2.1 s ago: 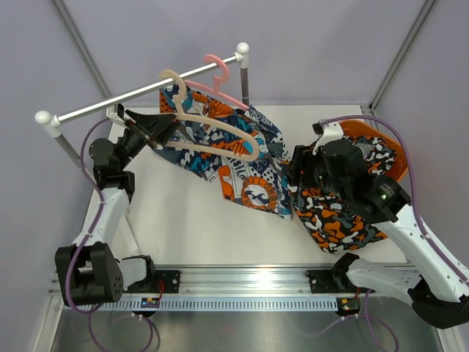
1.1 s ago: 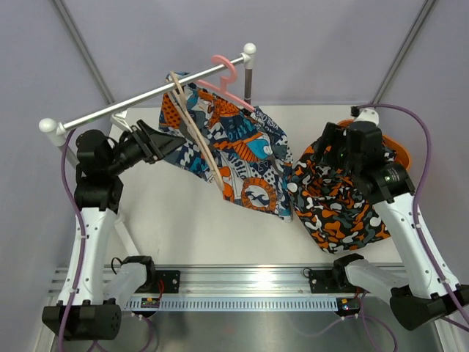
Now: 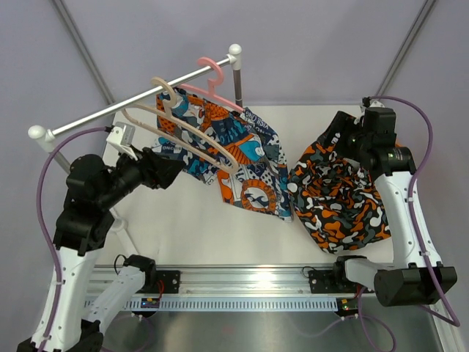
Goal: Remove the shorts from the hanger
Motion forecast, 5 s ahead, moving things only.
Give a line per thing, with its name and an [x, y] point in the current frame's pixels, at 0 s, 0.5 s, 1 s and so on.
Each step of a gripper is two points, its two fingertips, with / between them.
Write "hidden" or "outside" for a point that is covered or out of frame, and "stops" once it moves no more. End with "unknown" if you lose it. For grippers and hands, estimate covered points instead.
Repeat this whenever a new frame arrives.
blue patterned shorts: [227, 153] [228, 153] [228, 153] [227, 157] [227, 165] [224, 167] [214, 162] [201, 170] [192, 191] [187, 203] [188, 203]
pink hanger: [210, 101] [210, 101] [210, 101] [210, 102] [211, 103] [212, 104] [210, 108] [201, 123] [199, 148] [199, 157] [201, 157]
beige hanger: [179, 133] [179, 128] [180, 133] [180, 133] [180, 133] [178, 132] [173, 136] [166, 136] [169, 136] stops
robot's left gripper: [169, 156]/[184, 161] [196, 121]/[210, 130] [230, 109]/[252, 112] [210, 110]/[232, 110] [204, 103]/[223, 102] [215, 97]/[216, 97] [210, 98]/[210, 98] [202, 105]/[203, 105] [204, 134]/[205, 134] [208, 152]/[208, 153] [208, 150]/[209, 150]
robot's right gripper: [320, 139]/[341, 148] [299, 110]/[319, 116] [257, 124]/[276, 125] [250, 150]/[267, 149] [240, 155]/[257, 152] [239, 156]/[256, 153] [240, 151]/[258, 149] [238, 144]/[258, 140] [241, 132]/[261, 130] [237, 134]/[255, 132] [243, 136]/[250, 136]

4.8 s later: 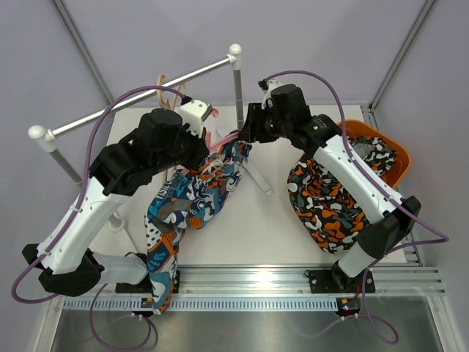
blue patterned shorts: [188, 204] [188, 202] [187, 199] [191, 192] [207, 179] [231, 183] [258, 164] [295, 155] [279, 165] [260, 162] [264, 168]
pink hanger: [201, 158] [202, 156] [202, 152] [200, 138] [201, 106] [216, 87] [209, 80] [216, 90] [216, 79] [219, 57] [181, 69]
beige hanger: [171, 136] [171, 136] [174, 135] [178, 133] [181, 131] [183, 131] [187, 131] [186, 132] [189, 132] [188, 132] [185, 132]
robot's left gripper: [208, 151]/[208, 152] [210, 152]/[210, 153] [206, 147]/[206, 147] [190, 137]/[191, 137] [187, 103]/[187, 103] [204, 81]/[205, 81] [191, 79]/[191, 79] [196, 90]/[197, 90] [200, 79]/[201, 79] [204, 50]/[205, 50] [194, 47]/[194, 47]
robot's right gripper: [240, 136]/[251, 135] [242, 136]/[247, 136] [260, 118]/[260, 118] [261, 119]/[261, 119] [278, 104]/[278, 104] [287, 104]/[287, 104] [336, 72]/[336, 72] [420, 76]/[420, 76] [357, 83]/[357, 83] [320, 86]/[320, 86] [301, 102]/[301, 102]

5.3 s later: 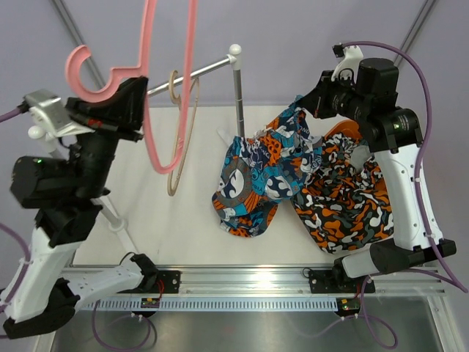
pink hanger: [158, 77] [150, 114] [189, 146] [189, 166] [183, 184] [179, 197] [184, 181] [199, 152] [202, 131] [204, 119] [204, 120]
beige hanger: [183, 132] [184, 132] [187, 128] [185, 124] [182, 121] [180, 120] [183, 128] [181, 130] [180, 130] [179, 126] [175, 122]
robot's left gripper: [145, 75]/[146, 76] [137, 119]/[138, 119] [182, 143]/[182, 143] [204, 166]/[204, 167] [199, 178]/[199, 178] [185, 181]/[185, 181] [189, 161]/[189, 161] [203, 133]/[204, 133] [200, 115]/[201, 115] [202, 97]/[202, 97] [204, 100]/[205, 100]
robot's right gripper: [301, 101]/[301, 101] [301, 104]/[301, 104] [299, 110]/[299, 110] stops

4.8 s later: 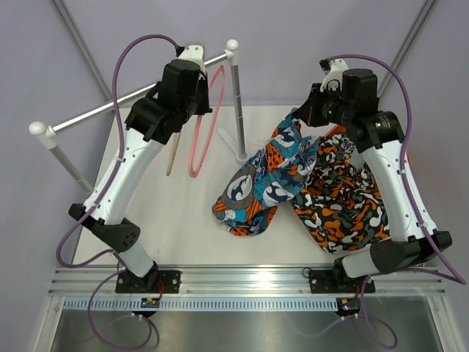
blue patterned shorts: [267, 180] [267, 178] [267, 178] [267, 177] [268, 173] [298, 151] [339, 141] [335, 155] [330, 170] [325, 184] [325, 184]
beige hanger: [178, 121] [171, 124] [178, 125] [164, 137] [166, 138] [164, 135] [168, 134] [169, 133] stops
robot's left gripper: [205, 99]/[205, 99] [199, 105]/[203, 105] [195, 107]/[203, 107] [172, 105]/[195, 106] [192, 112]/[216, 126] [260, 138]/[279, 157] [277, 155]/[295, 174] [323, 160]/[338, 180] [322, 181]/[335, 199] [316, 169]/[331, 188] [274, 173]/[293, 192]
robot's right gripper: [297, 113]/[297, 113] [299, 112]/[299, 112] [300, 113]/[300, 113] [301, 113]/[301, 113] [306, 105]/[306, 105] [367, 74]/[367, 74] [452, 73]/[452, 73] [454, 86]/[454, 86] [385, 125]/[385, 125] [356, 159]/[356, 159] [346, 153]/[347, 155]

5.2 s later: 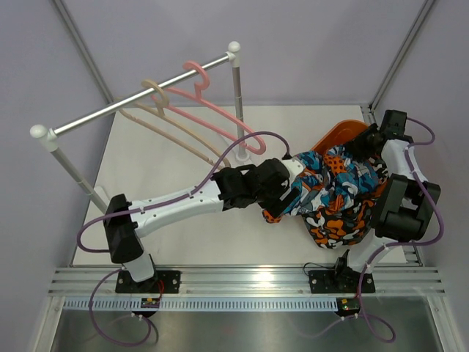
blue patterned shorts: [325, 183] [325, 183] [329, 182] [337, 180] [337, 181] [339, 181] [343, 181] [340, 179] [338, 176] stops
orange and black camouflage shorts: [346, 195] [346, 195] [346, 195] [345, 195] [343, 195] [343, 194] [342, 193] [340, 190] [338, 188] [338, 188] [342, 186]
orange basket: [355, 169] [355, 169] [355, 169] [355, 169] [355, 169] [355, 169] [354, 169] [349, 169] [347, 169] stops
robot's left gripper: [265, 189]/[282, 207] [279, 197]/[294, 216] [292, 208]/[292, 208] [312, 179]/[313, 179] [352, 182]/[352, 182] [325, 181]/[328, 184] [317, 185]/[328, 192] [310, 183]/[323, 190] [304, 183]/[318, 191] [299, 182]/[315, 195] [300, 157]/[319, 175]
robot's right gripper: [345, 145]/[349, 150] [355, 120]/[365, 134] [367, 111]/[380, 126] [371, 134]/[384, 150] [369, 154]/[383, 174] [363, 179]/[375, 203] [353, 196]/[358, 207] [351, 192]/[351, 192] [350, 187]/[350, 189] [349, 187]/[349, 187] [354, 175]/[354, 175]

